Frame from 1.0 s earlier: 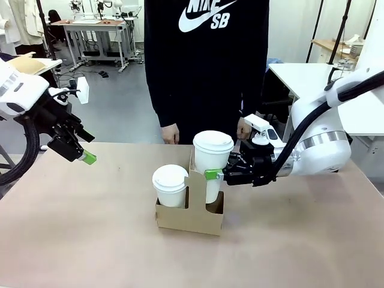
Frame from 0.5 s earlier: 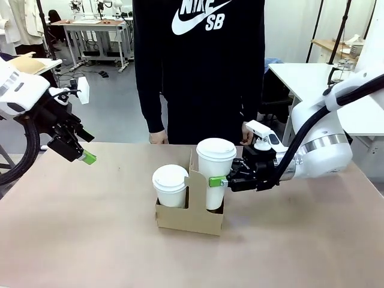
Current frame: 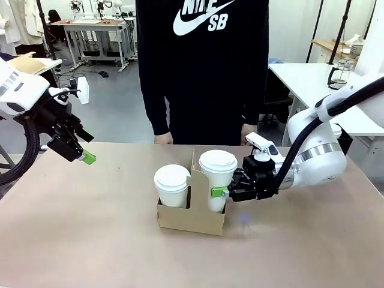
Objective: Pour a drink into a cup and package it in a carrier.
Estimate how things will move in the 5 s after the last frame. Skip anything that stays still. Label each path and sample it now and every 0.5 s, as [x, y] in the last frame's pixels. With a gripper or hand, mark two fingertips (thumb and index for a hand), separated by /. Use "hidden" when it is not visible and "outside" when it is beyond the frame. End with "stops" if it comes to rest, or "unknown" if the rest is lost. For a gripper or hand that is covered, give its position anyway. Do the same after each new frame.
white lidded paper cup: [218, 182] [215, 192] [215, 192] [215, 194] [215, 194] [215, 194] [215, 194] [215, 194] [215, 194] [215, 194] [230, 160]
white lidded paper cup: [173, 193] [173, 191] [175, 190] [176, 190] [176, 191] [176, 191] [176, 191] [176, 191] [176, 191] [176, 191] [200, 161]
brown cardboard cup carrier: [192, 203] [192, 202] [193, 200] [193, 200] [193, 201] [193, 201] [193, 201] [193, 201] [193, 201] [193, 201] [213, 168]
hand on the left: [171, 145]/[166, 149] [178, 144]/[173, 148] [183, 143]/[178, 146] [186, 143]/[181, 145] [186, 143]/[181, 145] [186, 143]/[181, 145] [187, 143]/[182, 145] [188, 143]/[182, 145] [197, 137]/[193, 140] [204, 158]/[189, 164] [225, 132]/[212, 138]
hand on the right: [242, 144]/[247, 146] [248, 145]/[253, 148] [252, 143]/[257, 145] [254, 143]/[258, 145] [253, 143]/[258, 145] [254, 143]/[258, 145] [254, 143]/[258, 145] [255, 143]/[259, 145] [254, 143]/[259, 145] [255, 139]/[254, 141] outside
robot's right gripper: [202, 177]/[211, 191] [199, 187]/[209, 203] [201, 185]/[211, 204] [212, 176]/[222, 196] [231, 169]/[240, 187] [292, 155]/[295, 169] [328, 152]/[325, 163] stops

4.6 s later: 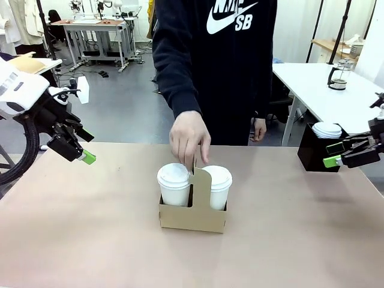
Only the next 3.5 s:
white lidded paper cup: [215, 194] [234, 152] [253, 109] [299, 83] [334, 73] [339, 76] [345, 78] [346, 79]
white lidded paper cup: [176, 191] [206, 153] [236, 115] [312, 88] [356, 74] [360, 77] [363, 79] [364, 80]
brown cardboard cup carrier: [193, 201] [218, 160] [244, 119] [305, 91] [344, 77] [348, 79] [352, 81] [353, 81]
hand on the left: [205, 162]/[188, 169] [229, 125]/[217, 130] [254, 88]/[247, 90] [316, 65]/[310, 67] [361, 52]/[364, 49] [363, 55]/[367, 52] [365, 59]/[370, 55] [267, 108]/[271, 112]
hand on the right: [256, 138]/[253, 140] outside outside [251, 100]/[248, 104] outside outside outside outside

